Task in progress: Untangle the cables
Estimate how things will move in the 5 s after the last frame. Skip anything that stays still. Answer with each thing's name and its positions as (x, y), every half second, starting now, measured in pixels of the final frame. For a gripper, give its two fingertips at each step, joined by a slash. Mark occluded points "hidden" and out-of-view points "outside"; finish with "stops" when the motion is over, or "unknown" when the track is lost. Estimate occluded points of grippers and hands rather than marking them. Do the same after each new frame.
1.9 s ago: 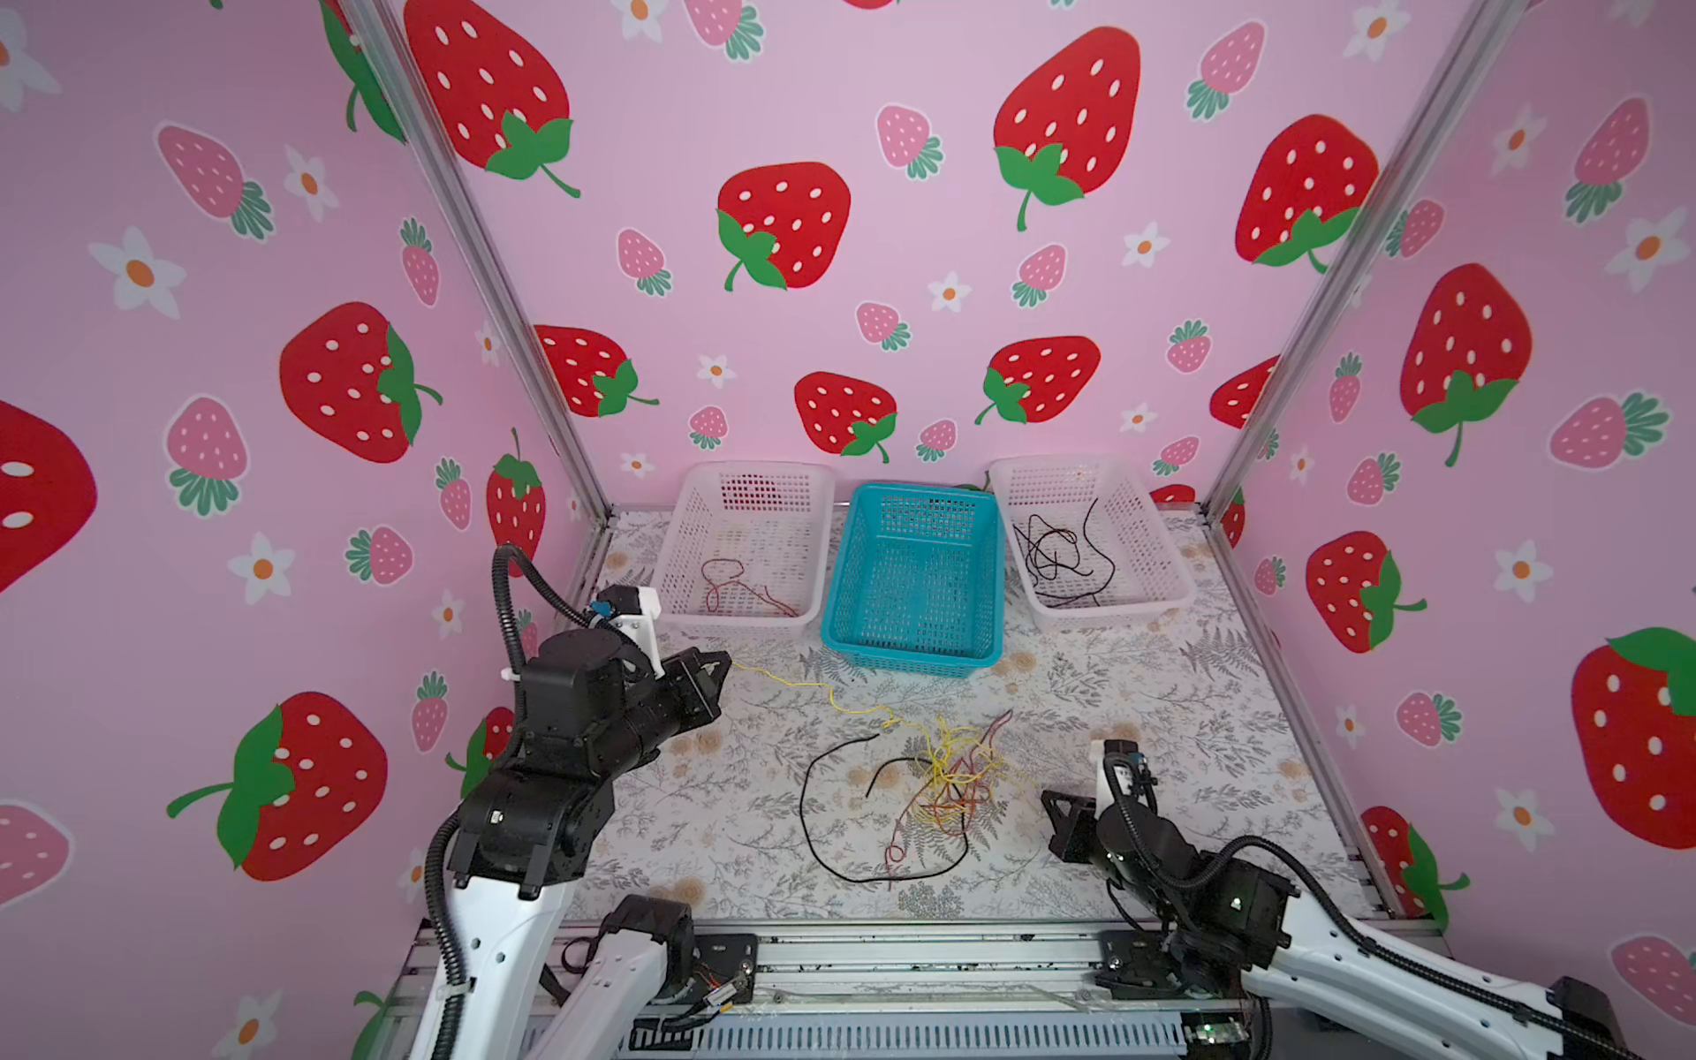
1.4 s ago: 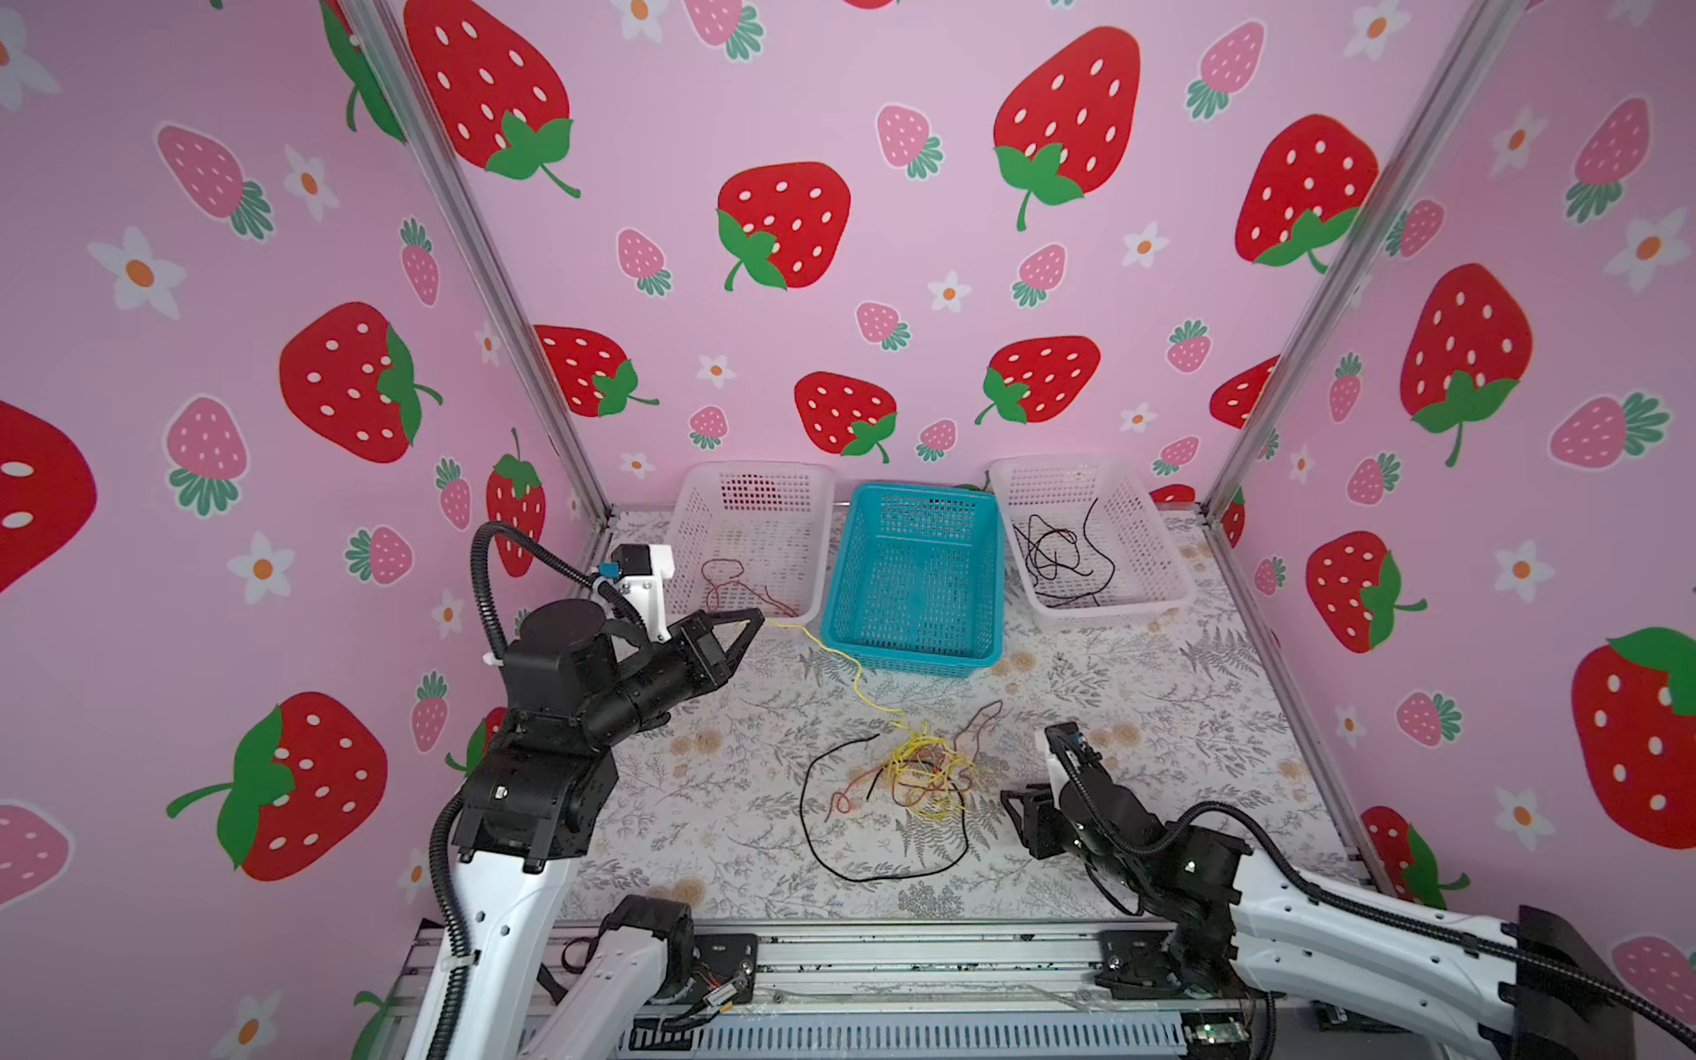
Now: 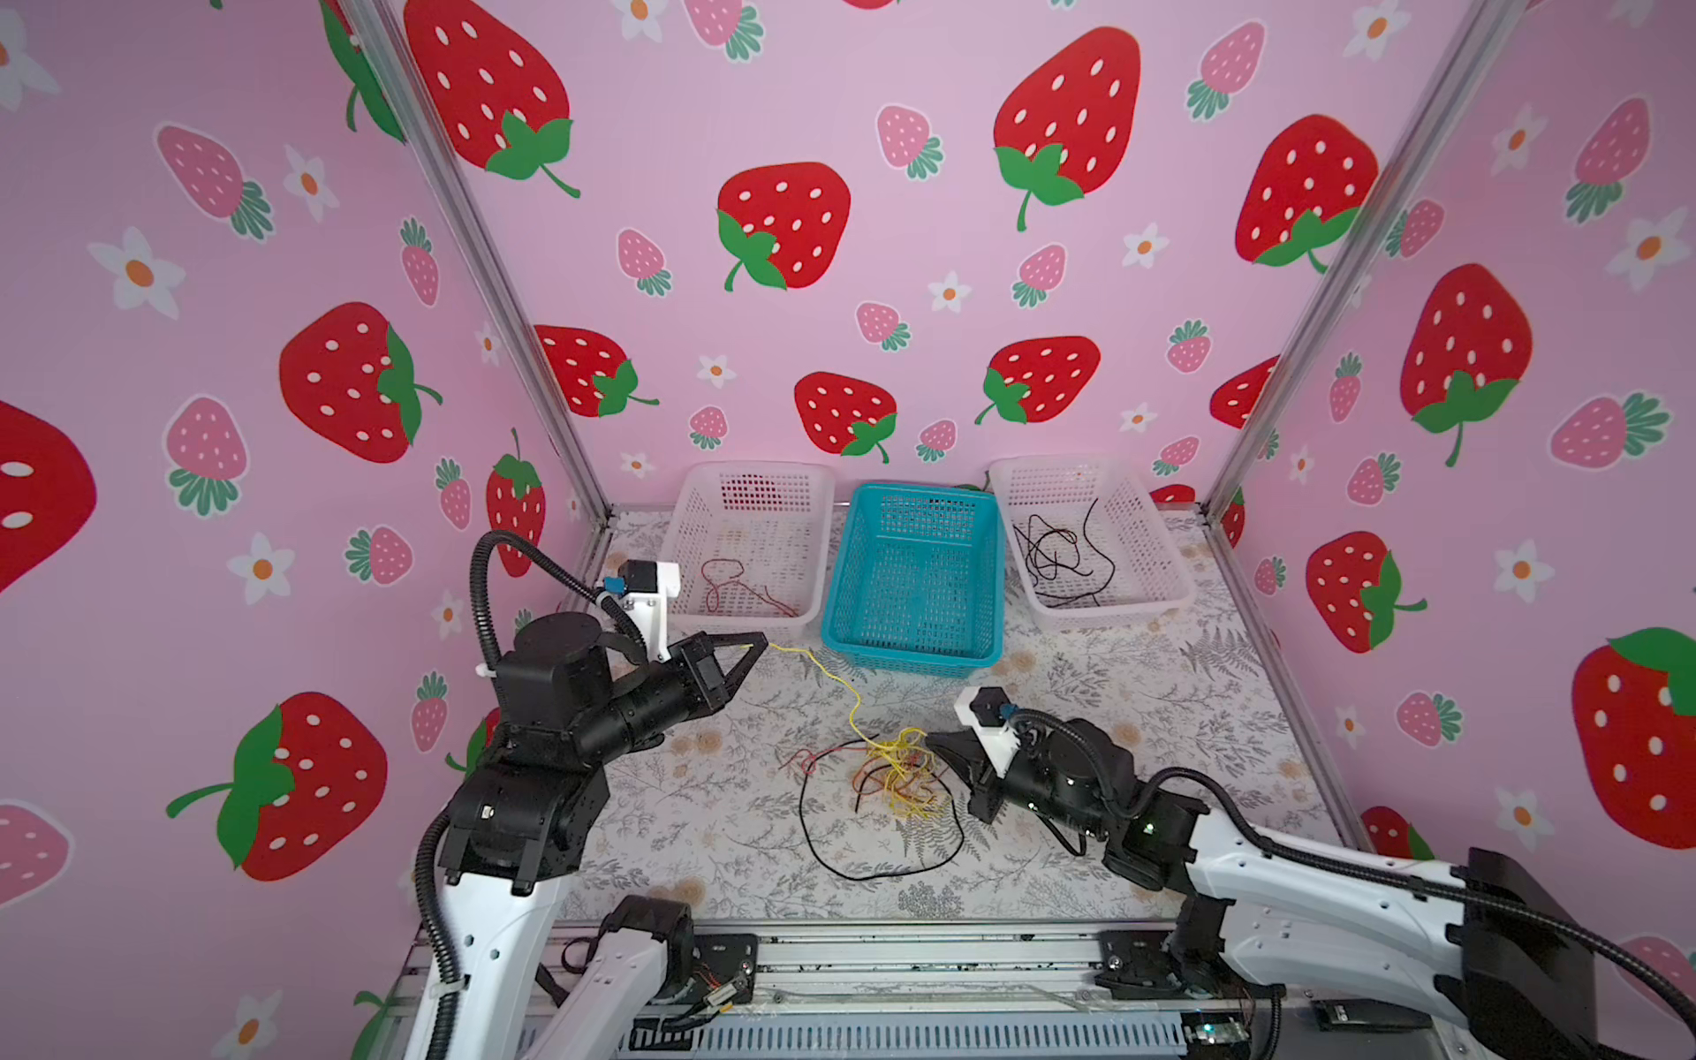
black cable: (882, 808) (882, 808) (882, 808) (882, 808) (882, 808) (875, 792) (866, 774) (866, 776) (869, 784) (874, 795) (875, 799)
yellow cable: (853, 713) (872, 709) (888, 717) (893, 735) (904, 735) (921, 698) (917, 684) (909, 713) (898, 745) stops
yellow cable: (901, 753) (963, 726) (1008, 727) (998, 750) (971, 741) (975, 699) (962, 694) (943, 715) (936, 750) stops
yellow cable: (904, 784) (924, 771) (934, 766) (936, 766) (919, 774) (899, 785) (893, 790) (893, 790) (898, 798) stops
red cable: (861, 774) (901, 770) (917, 768) (917, 768) (911, 764) (898, 747) (888, 731) (888, 747) (888, 787) stops
red cable: (904, 774) (955, 753) (983, 748) (993, 763) (981, 777) (971, 743) (941, 723) (922, 745) (914, 771) stops
robot's left gripper: (763, 639)/(763, 639) (733, 698)/(733, 698) (710, 710)/(710, 710) (716, 700)/(716, 700) (719, 706)/(766, 677) (738, 702)/(793, 692) (774, 714)/(820, 705) (815, 710)/(865, 737) (839, 707)/(878, 766) (865, 731)/(871, 742) (839, 716)/(840, 717)
robot's right gripper: (929, 739)/(930, 738) (1028, 704)/(1028, 704) (1070, 712)/(1070, 712) (1047, 736)/(1047, 736) (1010, 734)/(1010, 734) (1034, 674)/(1034, 674) (1008, 679)/(1008, 679) (994, 700)/(994, 700) (983, 729)/(983, 729) (983, 739)/(983, 739) (996, 730)/(996, 730)

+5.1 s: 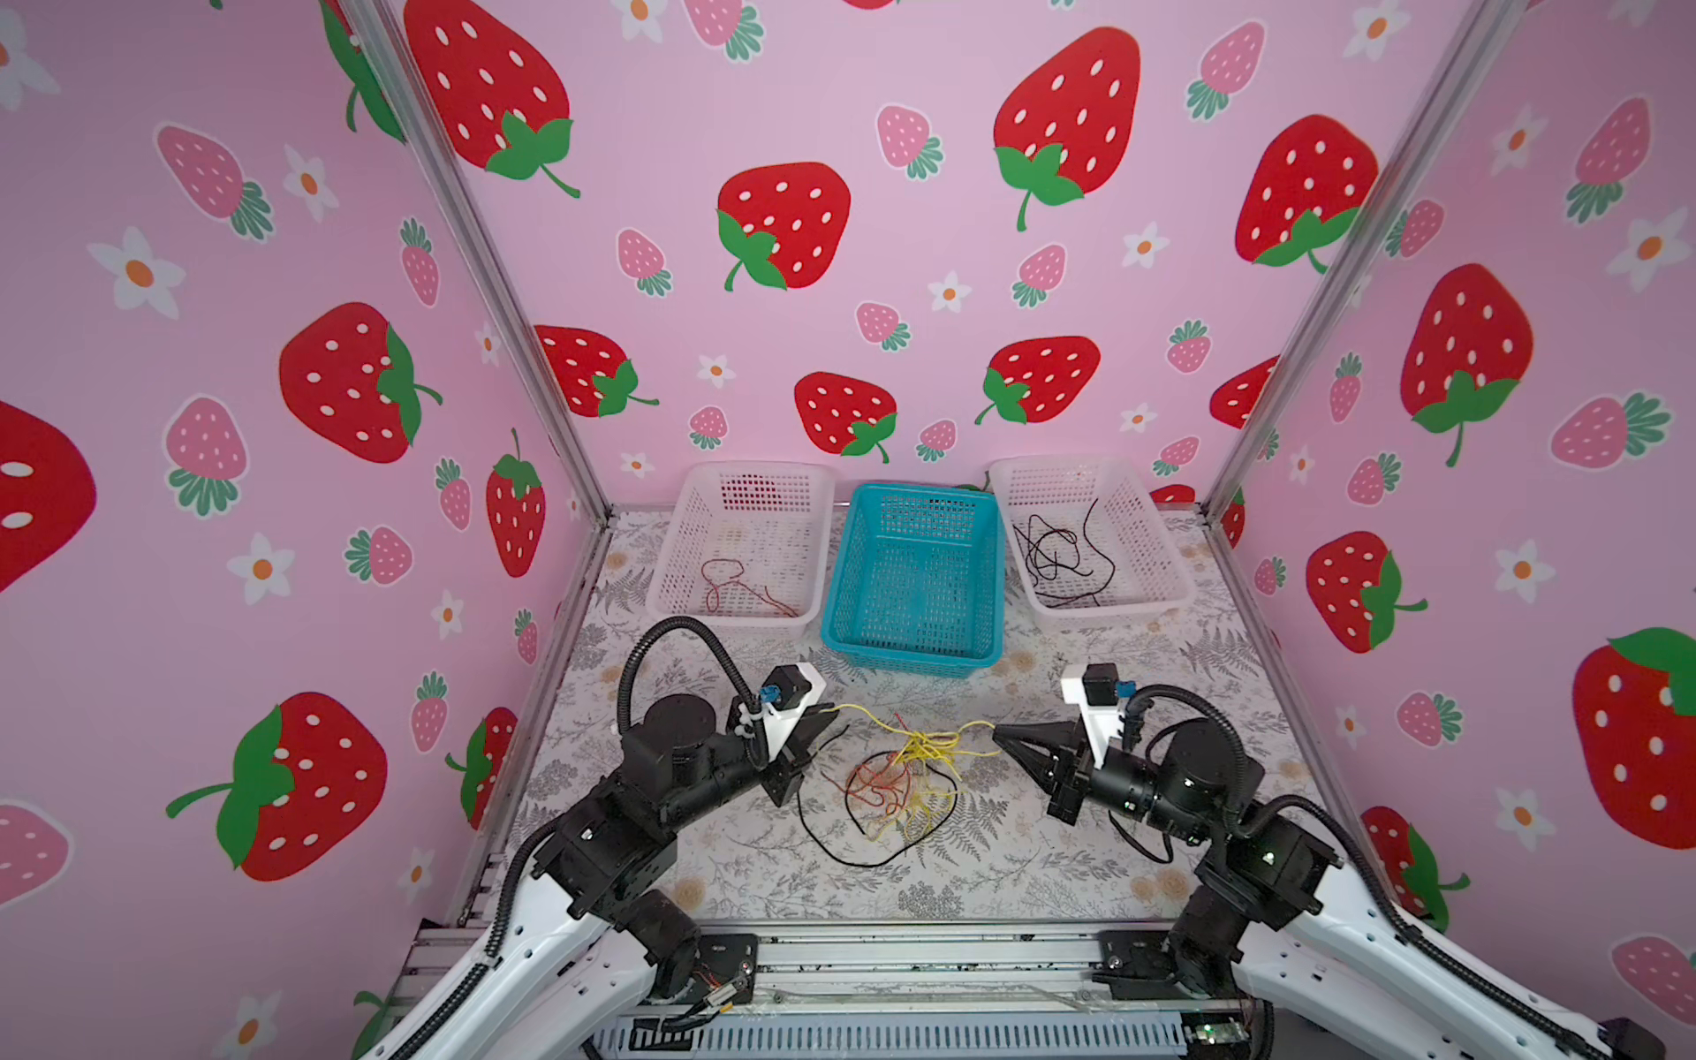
black cable: (874, 798) (874, 798) (874, 798) (874, 798) (874, 798) (874, 798) (868, 808) (860, 819) (859, 846) stops
yellow cable: (898, 734) (869, 705) (872, 694) (869, 689) (882, 696) (882, 697) (873, 708) (864, 720) (854, 738) (856, 759) (861, 773)
yellow cable: (941, 747) (938, 750) (938, 745) (918, 735) (922, 741) (920, 740) (911, 752) (901, 765) (886, 790) stops
yellow cable: (901, 806) (901, 806) (901, 806) (901, 806) (901, 806) (901, 806) (894, 812) (887, 820) (885, 838) stops
red cable: (880, 790) (882, 792) (882, 792) (880, 790) (880, 787) (880, 787) (872, 810) (864, 834) (864, 879) stops
red cable: (906, 774) (906, 776) (901, 771) (884, 754) (890, 758) (890, 758) (887, 778) (883, 800) (880, 835) stops
robot's left gripper: (833, 708)/(834, 710) (803, 656)/(805, 657) (798, 641)/(799, 642) (820, 639)/(822, 640) (839, 651)/(840, 652) (840, 653)/(842, 654) (829, 661)/(831, 662) (818, 675)/(820, 676) (783, 671)/(784, 672) (795, 696)/(796, 697) (842, 731)/(842, 733)
robot's right gripper: (994, 733)/(994, 733) (995, 744)/(995, 744) (991, 743)/(991, 743) (969, 757)/(993, 738) (941, 741)/(964, 714) (900, 739)/(926, 718) (919, 716)/(921, 716) (908, 759)/(909, 758) (897, 799)/(897, 798) stops

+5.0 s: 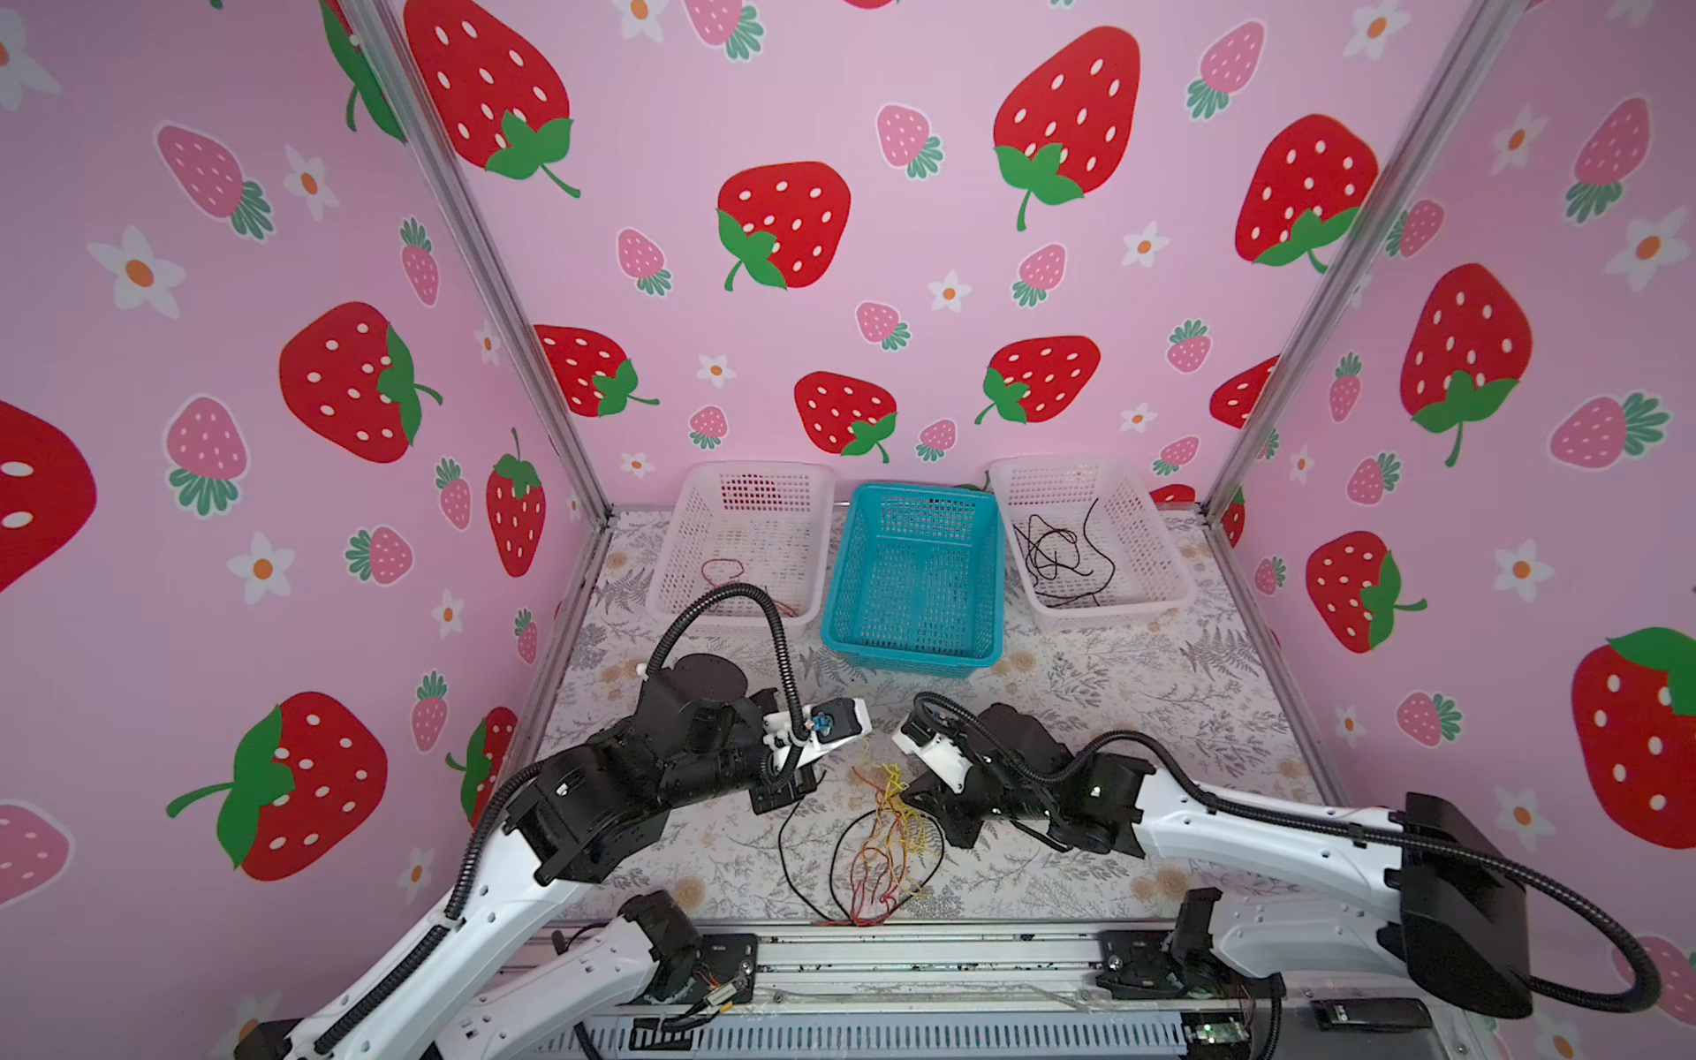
black cable: (859, 851) (841, 845) (816, 835) (811, 832) (811, 832) (811, 832) (811, 832) (811, 832) (810, 833) (833, 815) (896, 765)
yellow cable: (861, 774) (847, 753) (827, 723) (831, 696) (845, 675) (841, 682) (817, 670) (805, 687) stops
yellow cable: (888, 792) (860, 783) (843, 762) (850, 736) (868, 704) (860, 714) (833, 695) (821, 700) stops
yellow cable: (888, 840) (859, 834) (831, 823) (830, 823) (832, 827) (832, 827) (832, 827) (832, 827) (832, 827) (836, 821) (853, 802)
red cable: (869, 882) (834, 865) (808, 849) (810, 853) (814, 859) (814, 859) (814, 859) (814, 859) (814, 859) (822, 850) (844, 828)
red cable: (882, 840) (846, 821) (819, 800) (825, 765) (836, 710) (831, 708) (837, 704) stops
robot's left gripper: (844, 734)/(845, 736) (850, 733)/(851, 735) (806, 663)/(808, 665) (812, 649)/(813, 651) (818, 626)/(820, 628) (816, 635)/(817, 636) (777, 626)/(779, 627) (761, 651)/(763, 651) (758, 660)/(760, 661) stops
robot's right gripper: (906, 794)/(906, 793) (864, 780)/(865, 779) (852, 768)/(853, 767) (869, 763)/(870, 760) (908, 794)/(929, 766) (903, 798)/(924, 777) (876, 819)/(896, 804) (865, 803)/(882, 794) (868, 779)/(885, 771) (873, 775)/(874, 774) (946, 706)/(947, 706)

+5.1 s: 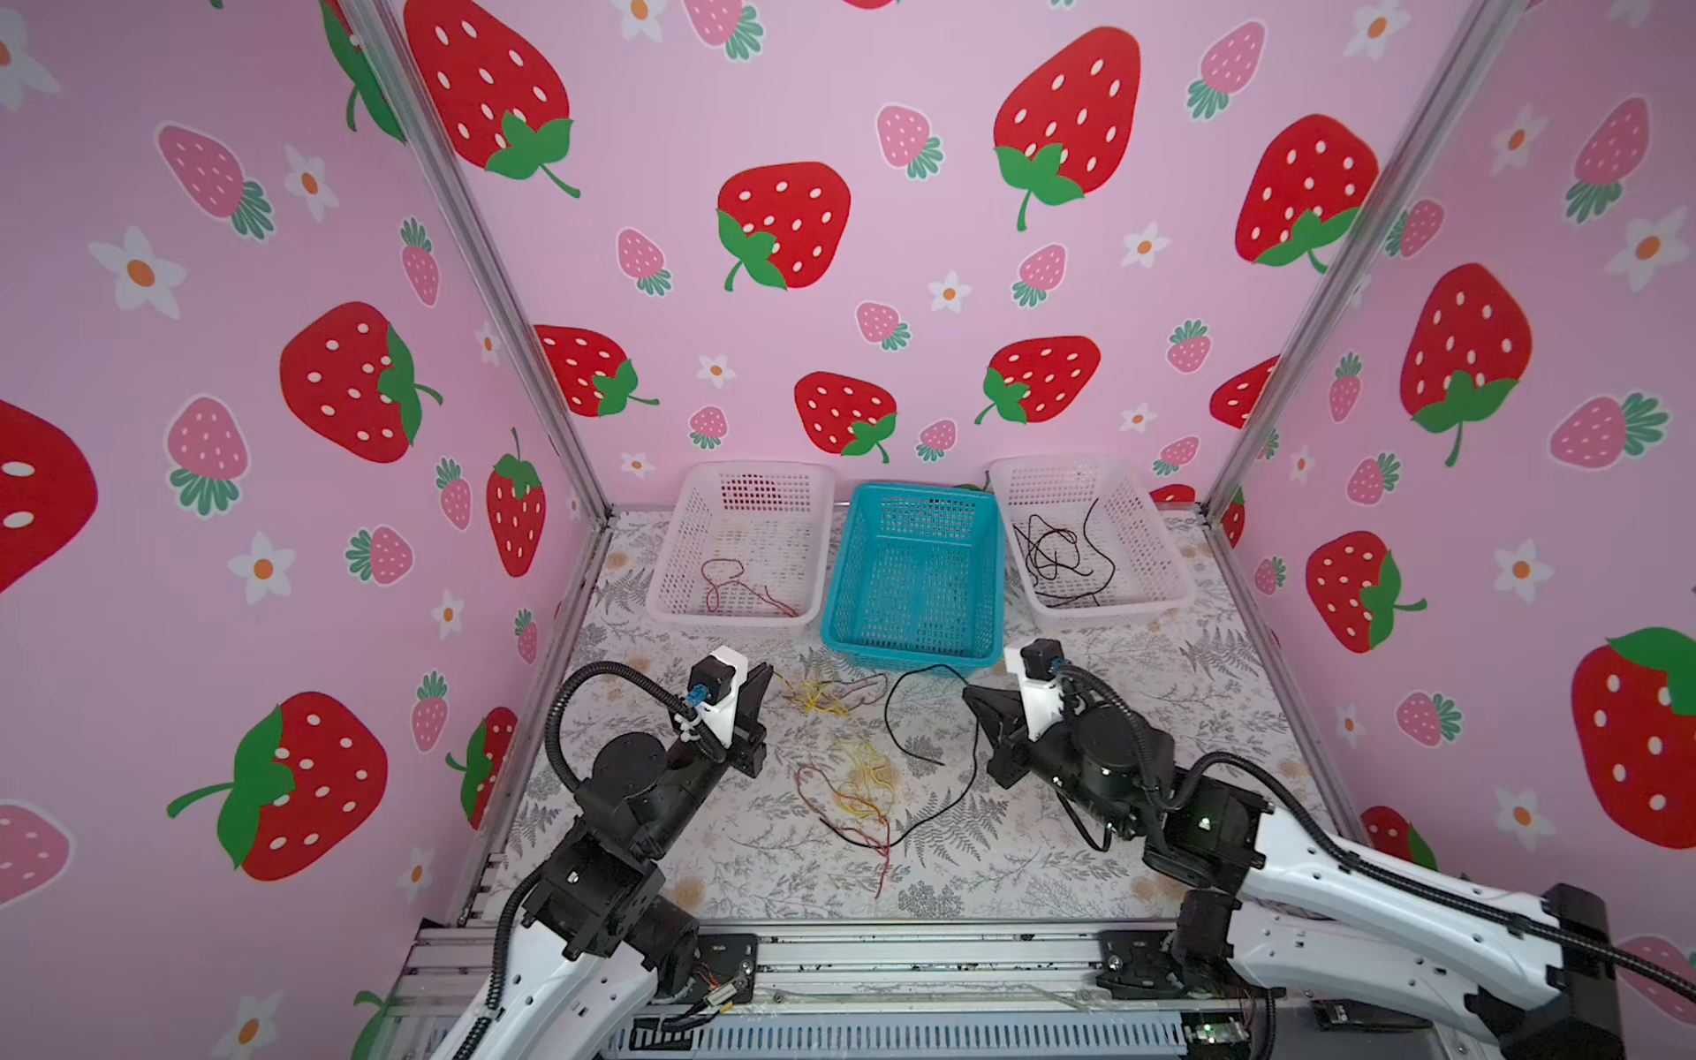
black cable: (909, 755) (1039, 617) (1081, 537) (1089, 507) (1110, 498) (1085, 540) (1082, 555) stops
robot's left gripper: (768, 668)/(770, 669) (780, 672)/(782, 673) (788, 680)/(790, 681) (792, 685)/(793, 686) (794, 687)/(795, 688) (795, 688)/(797, 689) (796, 688)/(797, 689) (795, 688)/(796, 689) (784, 682)/(785, 683) stops
robot's right gripper: (968, 690)/(969, 689) (1120, 537)/(1121, 537) (1152, 453)/(1153, 453) (1156, 428)/(1157, 428) (1199, 396)/(1200, 396) (1124, 505)/(1125, 505) (1074, 487)/(1125, 498) (933, 629)/(963, 616) (853, 742)/(867, 723) (836, 710)/(846, 698) (827, 704)/(835, 693)

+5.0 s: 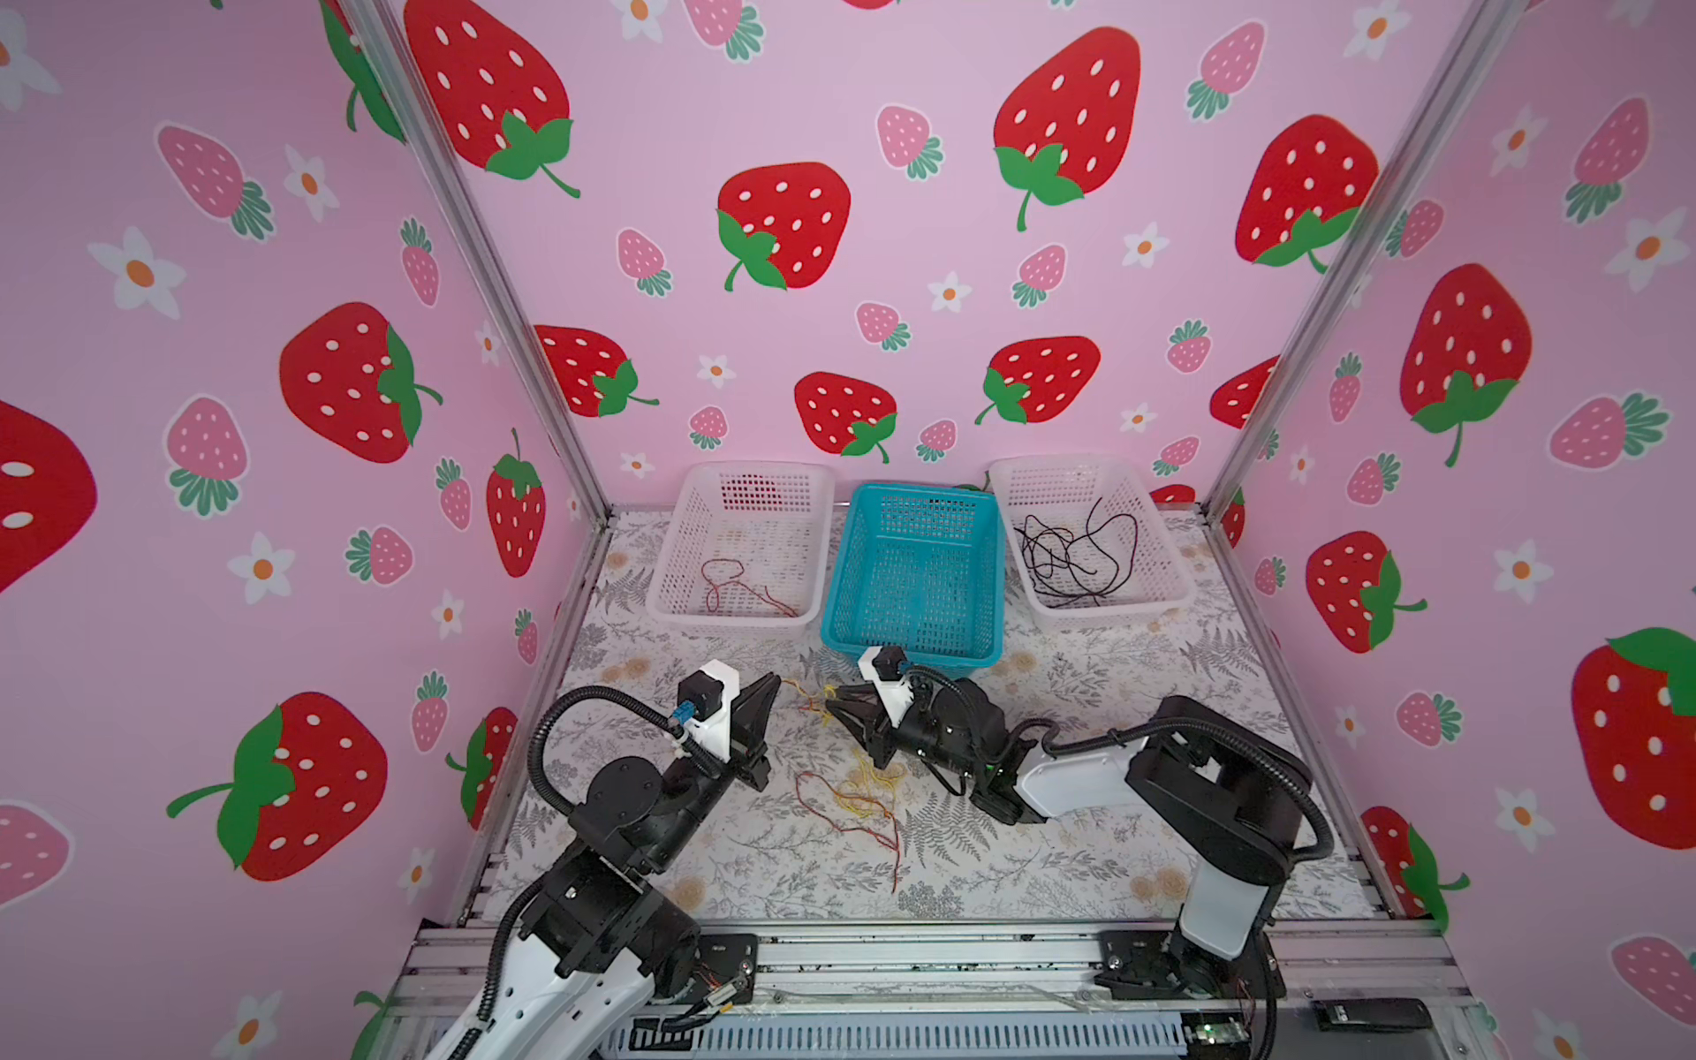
yellow cable: (814, 697) (814, 697) (813, 697) (812, 697) (812, 700) (826, 704) (849, 727) (870, 734) (879, 734) (867, 678) (853, 599)
yellow cable: (832, 708) (832, 708) (832, 708) (832, 708) (834, 711) (857, 726) (873, 761) (888, 760) (895, 751) (912, 752) (938, 755)
red cable: (848, 697) (846, 697) (841, 698) (835, 699) (833, 703) (855, 717) (881, 737) (894, 735) (900, 743) (907, 745) (917, 745)
robot's left gripper: (775, 677)/(776, 678) (773, 677)/(775, 678) (773, 678)/(775, 679) (770, 678)/(772, 678) (768, 677)/(769, 678) (774, 661)/(775, 662) (811, 673)/(813, 674) (842, 693)/(843, 694) (852, 713)/(853, 714) (813, 679)/(814, 680) (843, 539)/(844, 540)
robot's right gripper: (827, 704)/(835, 693) (826, 708)/(833, 700) (832, 703)/(832, 703) (821, 704)/(830, 693) (826, 702)/(826, 701) (839, 728)/(840, 728) (838, 773)/(838, 772) (863, 765)/(864, 764) (861, 740)/(861, 740) (896, 736)/(896, 735) (948, 727)/(948, 727)

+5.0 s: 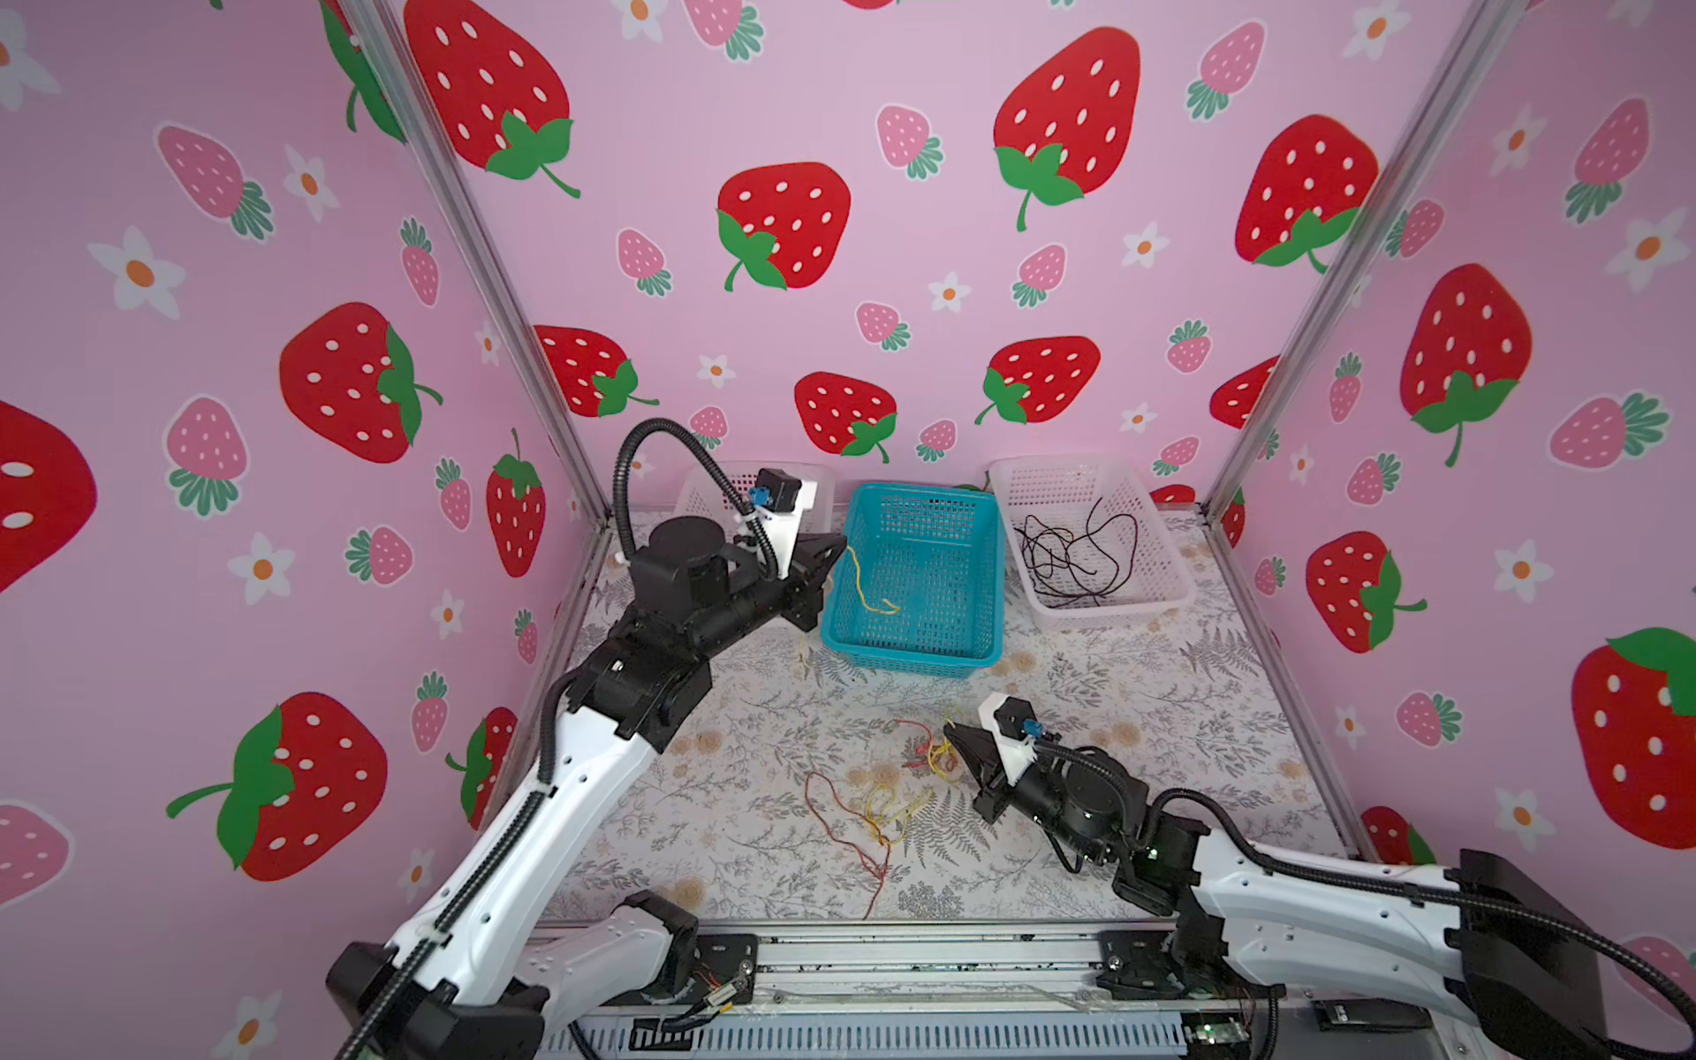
yellow cable: (853, 599) (909, 564) (936, 580) stops
yellow cable: (938, 755) (951, 753) (954, 737) (949, 722) (944, 708) (929, 706) (910, 708) (891, 710) (863, 715) (860, 721) (877, 721)
red cable: (848, 840) (848, 840) (848, 840) (848, 840) (848, 840) (848, 840) (848, 840) (848, 840) (847, 840) (830, 842) (808, 845)
red cable: (917, 745) (933, 758) (933, 758) (930, 752) (928, 746) (924, 741) (920, 737) (915, 732) (893, 749) (875, 770) (880, 776)
robot's left gripper: (843, 539)/(844, 540) (913, 496)/(915, 497) (888, 504)/(931, 519) (868, 617)/(906, 639) (909, 715)/(937, 734) (931, 728)/(931, 729) (879, 724)/(879, 725) (816, 709)/(816, 709) (794, 721)/(794, 721) (841, 709)/(842, 710) (857, 710)/(858, 710)
robot's right gripper: (948, 727)/(948, 727) (971, 725)/(971, 725) (973, 704)/(974, 704) (977, 676)/(978, 676) (964, 665)/(964, 665) (960, 667)/(961, 667) (1006, 679)/(1006, 679) (1027, 709)/(1028, 709) (1016, 724)/(1017, 724) (980, 715)/(1006, 702) (916, 750)/(934, 717)

